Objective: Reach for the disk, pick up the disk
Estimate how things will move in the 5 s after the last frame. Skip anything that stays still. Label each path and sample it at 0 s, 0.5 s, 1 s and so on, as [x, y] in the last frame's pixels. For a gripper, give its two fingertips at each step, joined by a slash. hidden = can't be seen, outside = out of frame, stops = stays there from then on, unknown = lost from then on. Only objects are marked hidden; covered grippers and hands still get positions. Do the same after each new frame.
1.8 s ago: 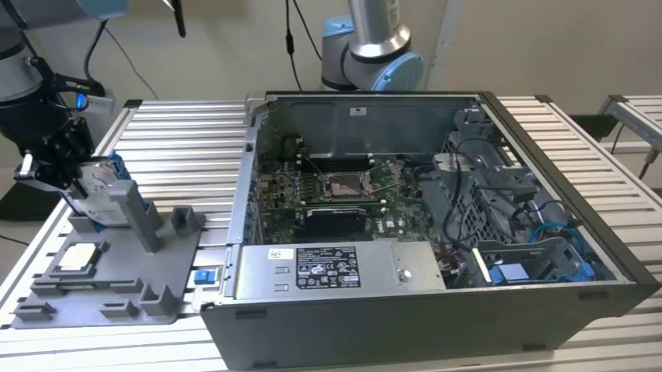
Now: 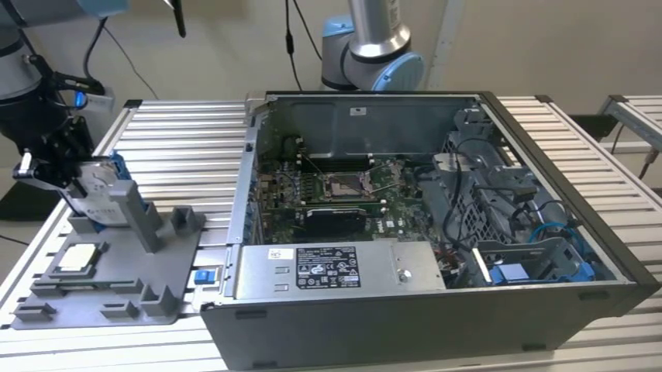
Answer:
hard disk in blue caddy: [102, 192] [101, 190] [100, 187] [99, 185] [97, 182] [94, 180] [92, 177] [89, 174] [87, 171] [84, 168] [82, 164]
gripper: [85, 189]/[85, 189] [84, 187]/[84, 187] [82, 184]/[82, 184] [80, 181]/[80, 181] [78, 179]/[78, 179] [77, 176]/[77, 176] [75, 173]/[75, 173] [73, 170]/[73, 170] [71, 166]/[71, 166] [68, 163]/[68, 163] [66, 159]/[66, 159]

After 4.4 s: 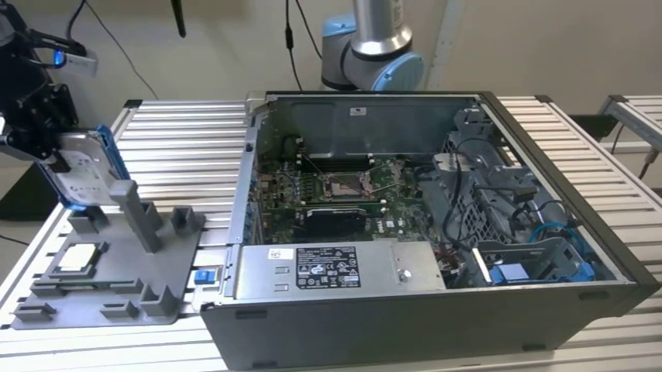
hard disk in blue caddy: [85, 168] [82, 165] [80, 161] [78, 157] [75, 153] [74, 151] [73, 148] [70, 145] [68, 141] [66, 138] [64, 135]
gripper: [69, 164]/[69, 164] [66, 160]/[66, 160] [64, 157]/[64, 157] [62, 153]/[62, 153] [60, 150]/[60, 150] [57, 146]/[57, 146] [55, 144]/[55, 144] [53, 140]/[53, 140] [51, 137]/[51, 137] [49, 133]/[49, 133] [46, 130]/[46, 130]

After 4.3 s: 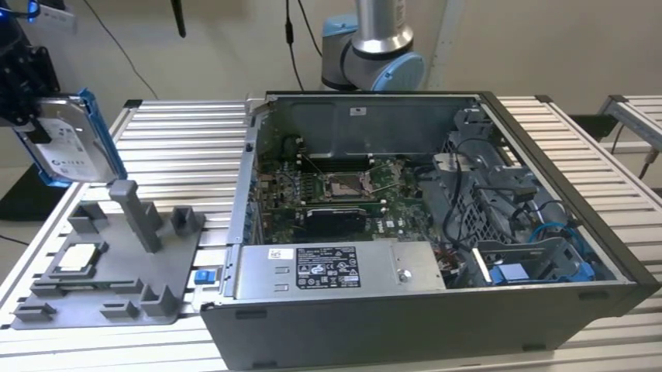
hard disk in blue caddy: [67, 139] [65, 136] [62, 133] [60, 129] [57, 124] [54, 119] [49, 111] [46, 104] [43, 98] [39, 91] [35, 84]
gripper: [50, 135]/[50, 135] [47, 131]/[47, 131] [45, 127]/[45, 127] [42, 124]/[42, 124] [40, 120]/[40, 120] [36, 114]/[36, 114] [32, 107]/[32, 107] [28, 101]/[28, 101] [24, 94]/[24, 94] [21, 88]/[21, 88] [16, 81]/[16, 81]

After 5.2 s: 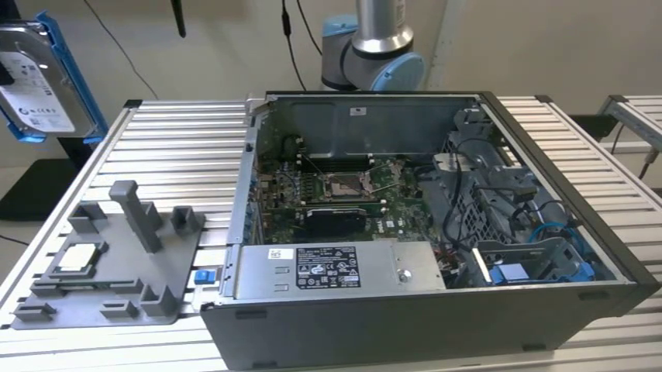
hard disk in blue caddy: [33, 81] [29, 72] [25, 63] [21, 54] [16, 44] [10, 31] [6, 23] [2, 16] stops
gripper: [14, 78]/[14, 78] [11, 72]/[11, 72] [8, 67]/[8, 67] [2, 56]/[2, 56] outside outside outside outside stops

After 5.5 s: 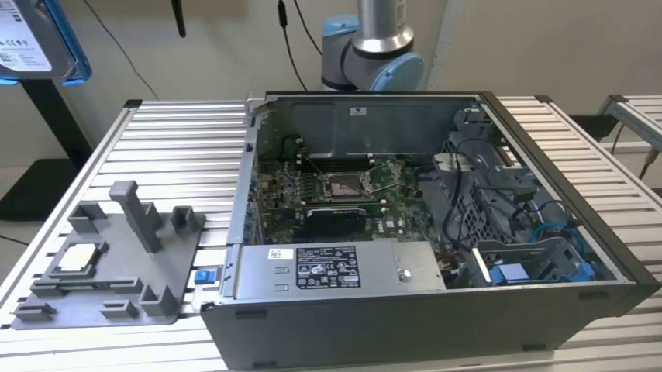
hard disk in blue caddy: [9, 11] [20, 11] [31, 11] [40, 11] [49, 11] [60, 11] [71, 11] [83, 11] [96, 11] [110, 11] [123, 11]
gripper: outside outside [1, 2]/[1, 2] [10, 2]/[10, 2] [20, 2]/[20, 2] [30, 2]/[30, 2] [45, 2]/[45, 2] [57, 2]/[57, 2] [70, 2]/[70, 2] [83, 2]/[83, 2] [98, 2]/[98, 2]

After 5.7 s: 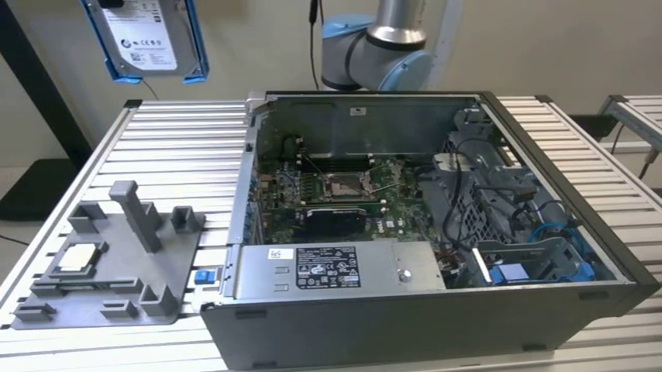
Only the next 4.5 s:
hard disk in blue caddy: [142, 11] [155, 11] [168, 11] [181, 11] [193, 11] [205, 11] [218, 11] [228, 11] [238, 11] [247, 11]
gripper: [119, 2]/[119, 2] [133, 2]/[133, 2] [147, 2]/[147, 2] [161, 2]/[161, 2] [174, 2]/[174, 2] [187, 2]/[187, 2] [199, 2]/[199, 2] [210, 2]/[210, 2] [220, 2]/[220, 2] [230, 2]/[230, 2]

